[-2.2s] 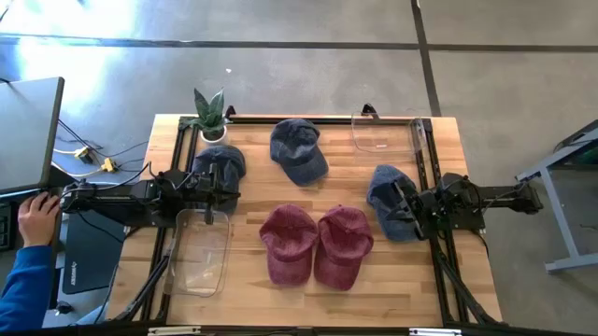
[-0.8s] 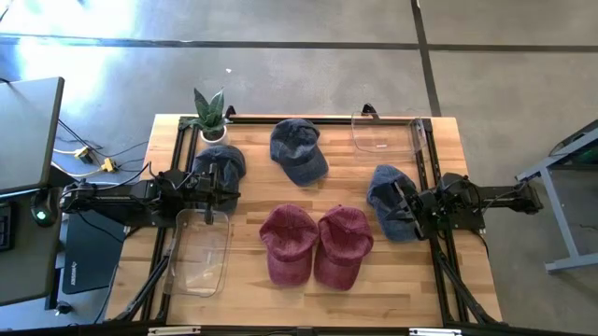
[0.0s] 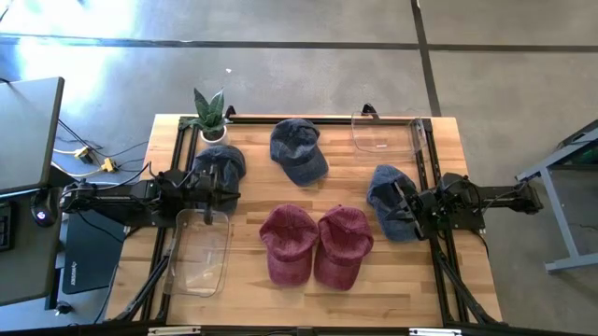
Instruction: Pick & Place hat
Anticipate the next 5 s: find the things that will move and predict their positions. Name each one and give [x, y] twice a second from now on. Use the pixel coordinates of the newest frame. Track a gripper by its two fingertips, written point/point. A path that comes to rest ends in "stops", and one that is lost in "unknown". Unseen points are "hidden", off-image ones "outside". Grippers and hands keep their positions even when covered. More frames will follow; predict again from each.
maroon baseball cap: [289, 244] [289, 244] [289, 244] [289, 244] [289, 244] [291, 236] [297, 210] [289, 245] [289, 253] [290, 255] [293, 251]
robot's left gripper: [240, 196]/[240, 197] [234, 199]/[233, 199] [255, 189]/[255, 190] [289, 198]/[288, 207] [290, 212]/[287, 227] [291, 208]/[291, 209] [289, 221]/[289, 221] [285, 273]/[285, 276] [289, 266]/[285, 282] [280, 251]/[279, 267] [287, 254]/[287, 255]

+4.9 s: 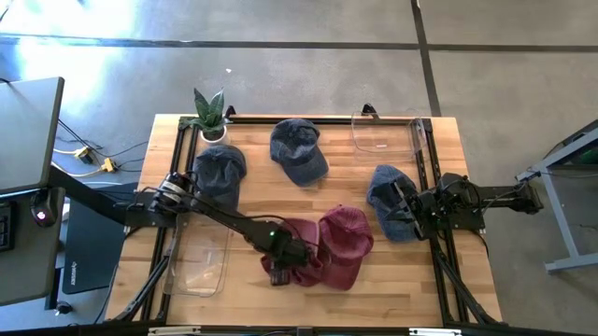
maroon baseball cap: [292, 254] [297, 238] [296, 231] [296, 224] [295, 222] [296, 230] [296, 238] [297, 236] [301, 231] stops
robot's left gripper: [286, 259]/[286, 262] [288, 229]/[289, 229] [286, 213]/[291, 221] [282, 216]/[286, 233] [298, 229]/[297, 244] [303, 227]/[304, 239] [298, 261]/[298, 262] [291, 252]/[289, 260] [303, 235]/[300, 245] [302, 255]/[296, 273] [312, 253]/[304, 264]

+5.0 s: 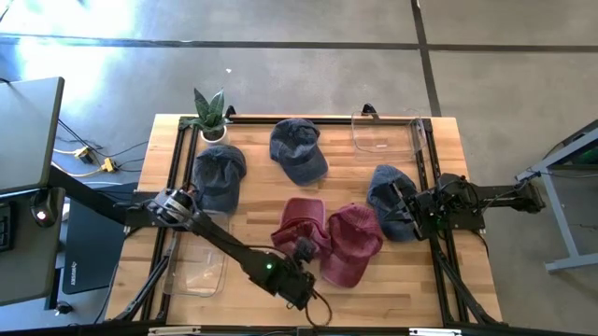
maroon baseball cap: [302, 231] [302, 231] [302, 231] [296, 217] [290, 235] [287, 209] [290, 237] [292, 245] stops
robot's left gripper: [312, 253]/[304, 264] [314, 245]/[309, 254] [307, 252]/[306, 254] [297, 222]/[297, 223] [289, 241]/[289, 241] [286, 207]/[286, 208] [295, 254]/[294, 260] [303, 268]/[296, 284] [300, 275]/[299, 285] [299, 272]/[300, 281] [291, 240]/[293, 254]

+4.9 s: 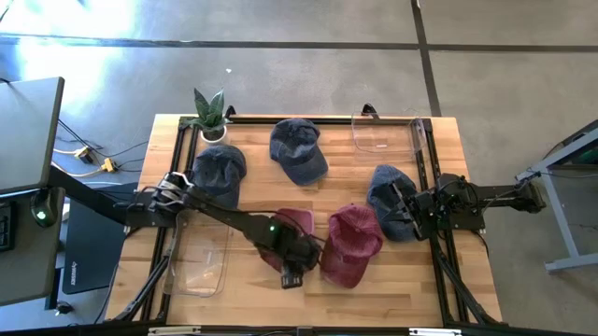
maroon baseball cap: [288, 243] [288, 243] [288, 237] [294, 221] [295, 216] [294, 216] [294, 216] [294, 215] [292, 230] [287, 253] [276, 236]
robot's left gripper: [297, 253]/[298, 266] [284, 232]/[288, 244] [290, 230]/[291, 231] [295, 207]/[295, 208] [284, 195]/[291, 203] [289, 212]/[295, 231] [297, 235]/[299, 250] [299, 229]/[300, 234] [296, 236]/[296, 236] [279, 249]/[279, 249] [260, 226]/[260, 226]

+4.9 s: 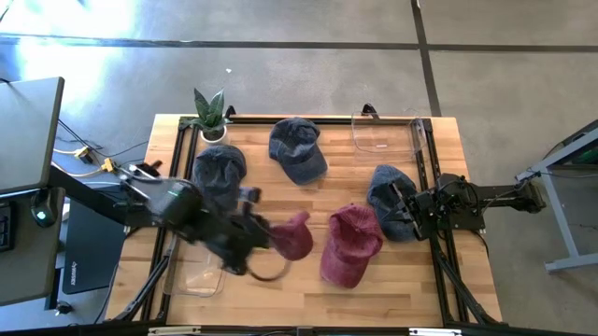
maroon baseball cap: [283, 235] [247, 241] [223, 236] [196, 242] [190, 241] [200, 234] stops
robot's left gripper: [267, 231]/[267, 231] [242, 241]/[242, 241] [208, 241]/[208, 241] [186, 241]/[186, 241] [180, 241]/[180, 241] [192, 222]/[192, 223] [196, 212]/[198, 224] [202, 218]/[202, 223] [210, 231]/[210, 231] [216, 219]/[217, 220] [194, 223]/[195, 234]

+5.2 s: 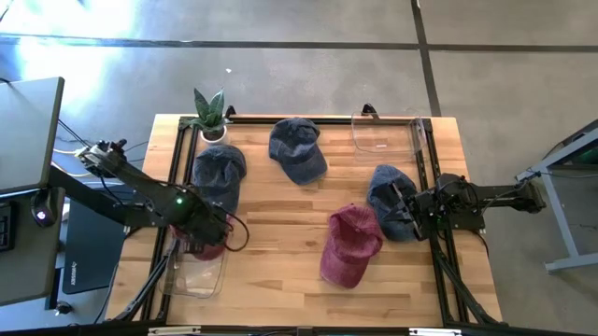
robot's left gripper: [204, 216]/[202, 226] [210, 210]/[209, 217] [199, 215]/[198, 219] [212, 223]/[212, 224] [209, 198]/[210, 209] [269, 195]/[272, 207] [311, 213]/[311, 225] [309, 202]/[310, 213] [310, 181]/[311, 191] [312, 184]/[313, 195] [312, 187]/[312, 197]
robot's right gripper: [384, 220]/[383, 219] [384, 220]/[383, 219] [384, 220]/[383, 219] [384, 220]/[383, 219] [384, 220]/[383, 219] [384, 220]/[383, 219] [384, 220]/[383, 219] [381, 208]/[381, 207] [390, 188]/[389, 187] [372, 193]/[371, 190] [382, 189]/[384, 174]

